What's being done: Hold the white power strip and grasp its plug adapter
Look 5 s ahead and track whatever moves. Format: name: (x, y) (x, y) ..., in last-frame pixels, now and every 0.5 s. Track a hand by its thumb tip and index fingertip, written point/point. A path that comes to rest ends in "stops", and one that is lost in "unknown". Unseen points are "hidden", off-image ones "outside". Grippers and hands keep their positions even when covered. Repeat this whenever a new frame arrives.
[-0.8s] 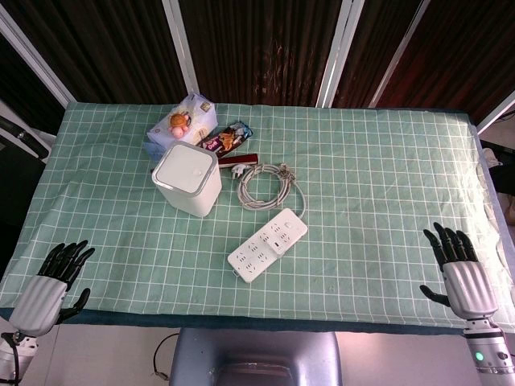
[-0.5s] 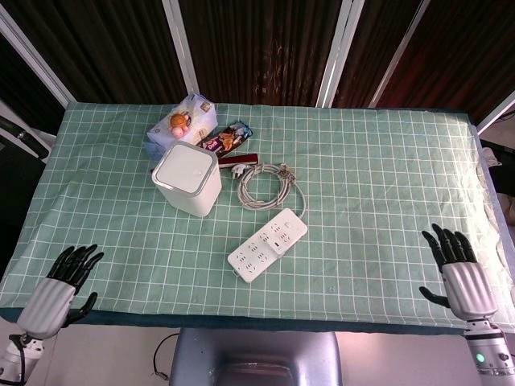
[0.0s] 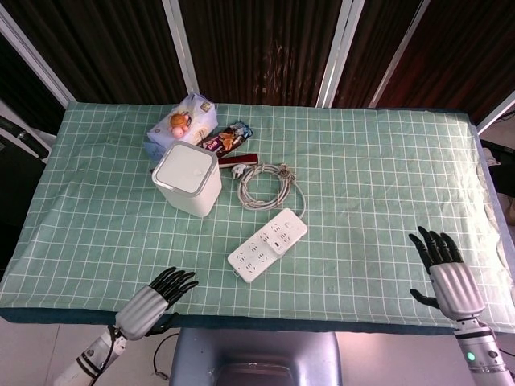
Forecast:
left robot hand: (177, 314)/(198, 282) (214, 293)/(238, 269) (227, 291)/(249, 269) (235, 291)/(257, 269) (236, 291)/(257, 269) (234, 291)/(256, 269) stops
right robot hand: (411, 290)/(410, 234) (403, 291)/(399, 236) (400, 293)/(393, 238) (378, 289)/(363, 237) (324, 273)/(295, 232) (299, 267)/(266, 233) (286, 261)/(257, 231) (281, 258)/(259, 234) (279, 256)/(260, 235) stops

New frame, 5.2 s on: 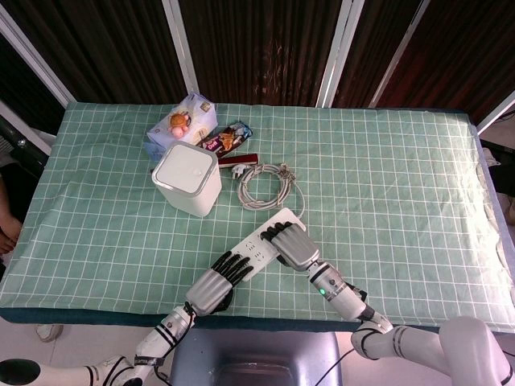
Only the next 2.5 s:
left robot hand: (233, 289)/(253, 268) (233, 290)/(254, 268) (229, 286)/(251, 263) (213, 278)/(235, 251) (190, 274)/(206, 243) (125, 279)/(136, 244)
right robot hand: (277, 256)/(262, 236) (278, 257)/(263, 235) (298, 252)/(283, 231) (333, 247)/(319, 225) (352, 254)/(335, 227) (410, 276)/(407, 231)

